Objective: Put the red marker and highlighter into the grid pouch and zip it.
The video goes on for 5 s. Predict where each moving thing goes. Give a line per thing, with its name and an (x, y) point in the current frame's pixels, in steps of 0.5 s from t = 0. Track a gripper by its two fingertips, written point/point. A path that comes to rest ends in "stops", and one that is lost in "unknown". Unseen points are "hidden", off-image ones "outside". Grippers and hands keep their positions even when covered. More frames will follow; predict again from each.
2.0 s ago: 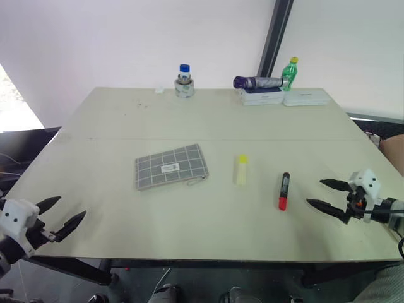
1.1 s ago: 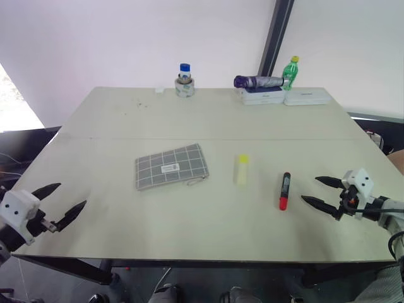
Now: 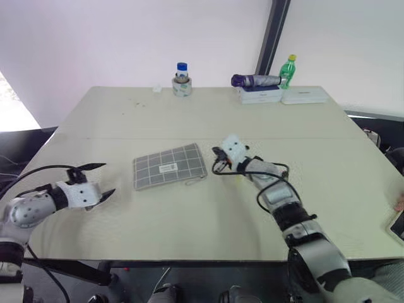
gray grid pouch: (170, 166) (170, 166) (162, 167) (162, 167) (165, 164) (168, 159) (171, 154) (172, 153) (183, 159) (193, 165) (198, 170)
left gripper: (106, 164)/(116, 189) (124, 162)/(129, 186) (132, 159)/(133, 187) (136, 173)/(135, 183) (139, 173)/(138, 178) (140, 168)/(141, 172) (142, 163)/(144, 165) (143, 162)/(146, 165) (154, 165)/(157, 168) (166, 167)/(168, 170) (173, 167)/(175, 170)
right gripper: (213, 151)/(213, 148) (203, 168)/(206, 161) (195, 171)/(197, 165) (196, 171)/(197, 165) (195, 168)/(201, 162) (192, 164)/(204, 156) (188, 160)/(207, 151) (195, 156)/(205, 151) (195, 165)/(199, 162) (180, 173)/(182, 170) (169, 177)/(169, 174)

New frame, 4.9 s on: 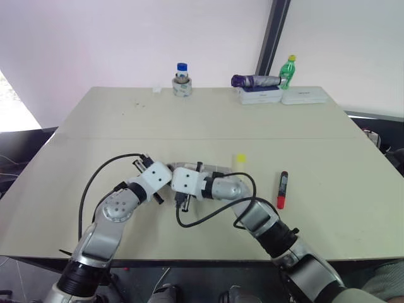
gray grid pouch: (199, 170) (195, 169) (192, 168) (189, 165) (185, 162) (178, 156) (179, 155) (181, 156) (181, 156) (179, 154) (180, 151)
yellow highlighter: (242, 169) (242, 169) (242, 169) (242, 169) (242, 169) (242, 169) (242, 169) (242, 169) (237, 168) (220, 165) (208, 166)
left gripper: (174, 166)/(175, 169) (173, 173)/(175, 176) (172, 179)/(174, 182) (166, 175)/(168, 179) (158, 171)/(160, 174) (149, 165)/(152, 168) (151, 164)/(153, 168) (152, 165)/(155, 168) (152, 165)/(155, 168) (150, 162)/(152, 165) (155, 163)/(157, 167)
right gripper: (169, 175)/(170, 172) (167, 182)/(168, 179) (165, 189)/(165, 186) (179, 180)/(180, 176) (196, 170)/(198, 165) (221, 165)/(234, 155) (231, 169)/(247, 159) (229, 174)/(247, 168) (234, 176)/(244, 172) (225, 176)/(233, 168) (214, 176)/(221, 167)

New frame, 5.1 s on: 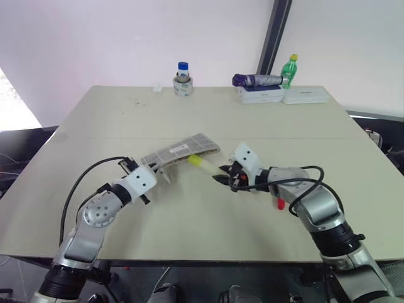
gray grid pouch: (181, 151) (188, 159) (196, 166) (193, 162) (187, 157) (189, 158) (189, 158) (191, 158) (196, 160) (199, 161) (202, 161)
yellow highlighter: (206, 166) (204, 171) (198, 177) (196, 167) (187, 158) hidden hidden hidden hidden hidden hidden
black marker with red cap: (284, 191) (284, 191) (284, 191) (284, 191) (284, 191) (284, 191) (272, 176) (243, 153) (222, 173) (209, 166) (201, 163)
left gripper: (156, 163)/(158, 168) (165, 169)/(166, 175) (173, 174)/(172, 180) (168, 168)/(169, 173) (157, 160)/(160, 164) (160, 160)/(162, 164) (161, 160)/(162, 164) (162, 160)/(164, 165) (169, 162)/(170, 166) (171, 163)/(173, 168) (172, 163)/(174, 167)
right gripper: (212, 176)/(218, 167) (210, 180)/(211, 168) (203, 185)/(199, 171) (212, 186)/(211, 161) (244, 169)/(259, 152) (268, 180)/(291, 174) (263, 186)/(279, 182) (250, 167)/(257, 160) (233, 182)/(238, 175) (221, 174)/(224, 164) (212, 175)/(213, 153)

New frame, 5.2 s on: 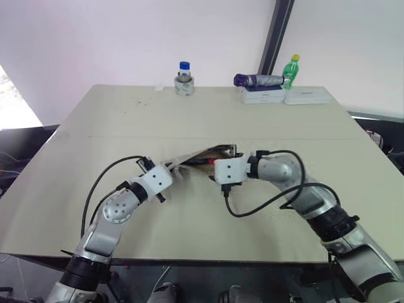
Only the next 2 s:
gray grid pouch: (203, 160) (208, 165) (215, 169) (213, 168) (199, 166)
black marker with red cap: (198, 162) (204, 164) (211, 167) hidden hidden
left gripper: (172, 162)/(174, 167) (178, 163)/(180, 167) (185, 165)/(187, 169) (183, 164)/(184, 168) (169, 166)/(170, 170)
right gripper: (208, 176)/(209, 148) (192, 180)/(198, 156) (177, 187)/(190, 169) (184, 178)/(191, 172) (225, 180)/(228, 177)

